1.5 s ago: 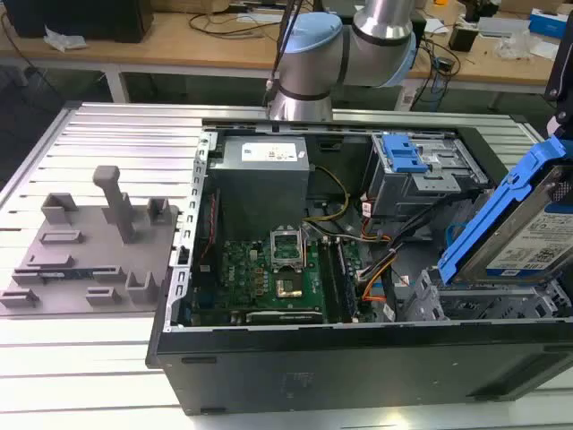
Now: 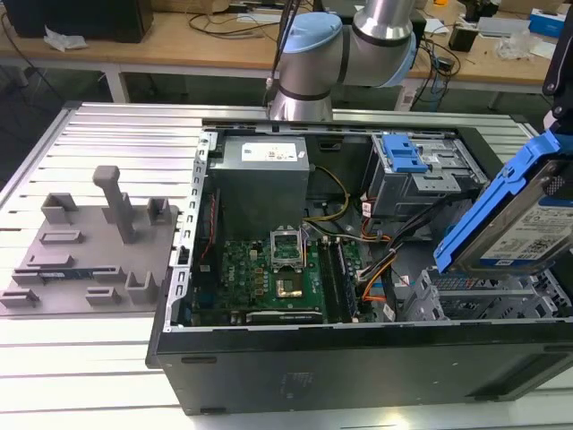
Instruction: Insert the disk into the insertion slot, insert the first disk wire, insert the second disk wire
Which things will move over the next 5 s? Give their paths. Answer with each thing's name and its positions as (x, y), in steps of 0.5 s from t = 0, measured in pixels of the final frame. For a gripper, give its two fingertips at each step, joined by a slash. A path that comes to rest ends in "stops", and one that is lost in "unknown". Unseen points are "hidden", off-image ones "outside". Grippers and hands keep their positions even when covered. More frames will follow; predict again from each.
hard disk in blue caddy: (534, 211) (535, 212) (537, 213) (538, 214) (537, 214) (534, 213) (531, 213) (530, 214) (529, 215) (527, 218) (524, 222)
gripper: (541, 163)/(560, 188) (544, 163)/(564, 189) (543, 165)/(563, 190) (542, 165)/(561, 191) (541, 164)/(560, 189) (537, 162)/(556, 186) (535, 165)/(553, 190) (532, 167)/(550, 191) (531, 168)/(549, 192) (528, 171)/(546, 195) (525, 176)/(542, 200)

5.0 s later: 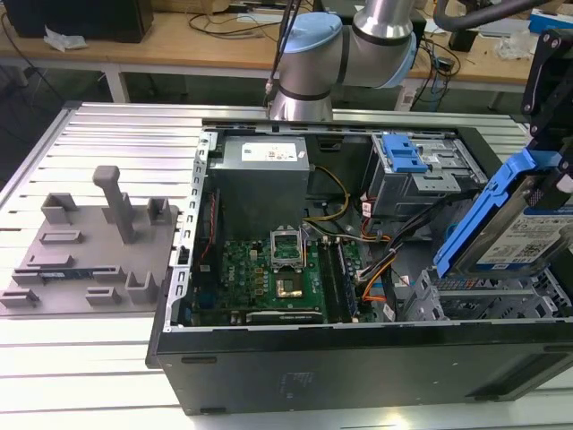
hard disk in blue caddy: (524, 222) (521, 227) (519, 231) (516, 236) (514, 240) (506, 250) (500, 257) (488, 270) (466, 294) (462, 299) (462, 299)
gripper: (525, 176)/(542, 200) (523, 181)/(539, 205) (521, 185)/(537, 209) (517, 190)/(533, 214) (514, 196)/(529, 220) (507, 206)/(522, 230) (499, 218)/(512, 242) (492, 227)/(505, 251) (489, 227)/(505, 257) stops

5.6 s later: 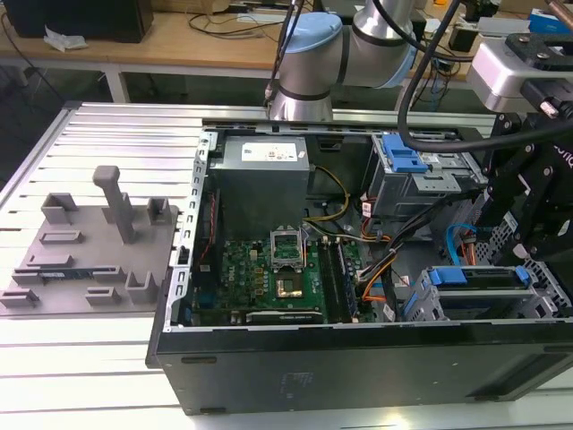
gripper: (488, 224)/(507, 260) (488, 225)/(507, 260) (489, 230)/(511, 263) (489, 225)/(514, 252) (488, 216)/(514, 237) (476, 191)/(501, 204) (494, 184)/(520, 195) (514, 187)/(541, 199) (508, 193)/(531, 204) (496, 195)/(517, 206) (488, 194)/(508, 204)

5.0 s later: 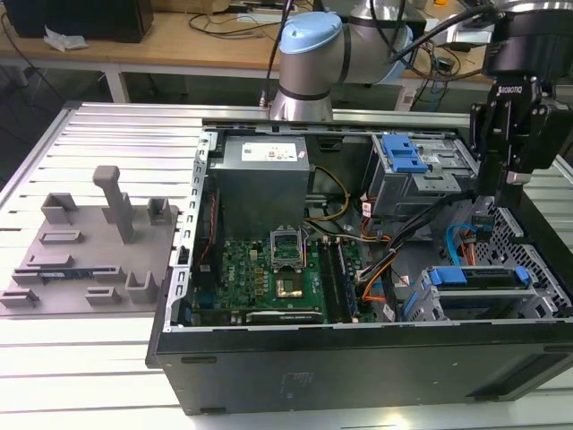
gripper: (488, 194)/(508, 204) (485, 201)/(505, 211) (482, 209)/(501, 219) (481, 213)/(496, 220) (481, 217)/(492, 223) (481, 217)/(492, 223) (482, 217)/(493, 223) (481, 217)/(493, 223) (481, 217)/(492, 223) (485, 220)/(488, 222) (485, 220)/(488, 222)

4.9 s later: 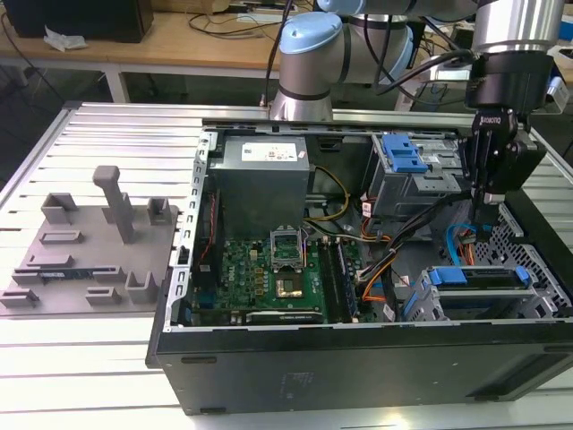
multicolored disk power wire with black connector: (471, 237) (472, 238) (471, 237) (469, 236) (471, 238) (473, 240) (474, 241) (475, 243) (478, 244) (480, 246) (482, 248)
gripper: (485, 220)/(488, 222) (489, 218)/(492, 220) (485, 219)/(488, 221) (484, 213)/(486, 215) (491, 219)/(494, 222) (492, 225)/(495, 228) (493, 230)/(496, 233) (497, 232)/(500, 236) (500, 236)/(503, 239) (503, 240)/(506, 244) (506, 244)/(509, 248)

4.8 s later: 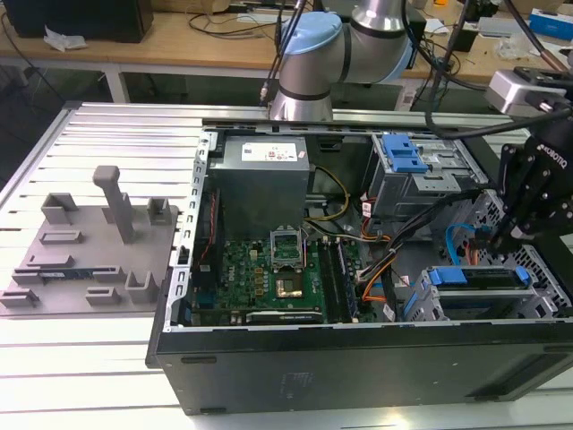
gripper: (505, 242)/(508, 246) (508, 247)/(511, 251) (511, 253)/(514, 257) stops

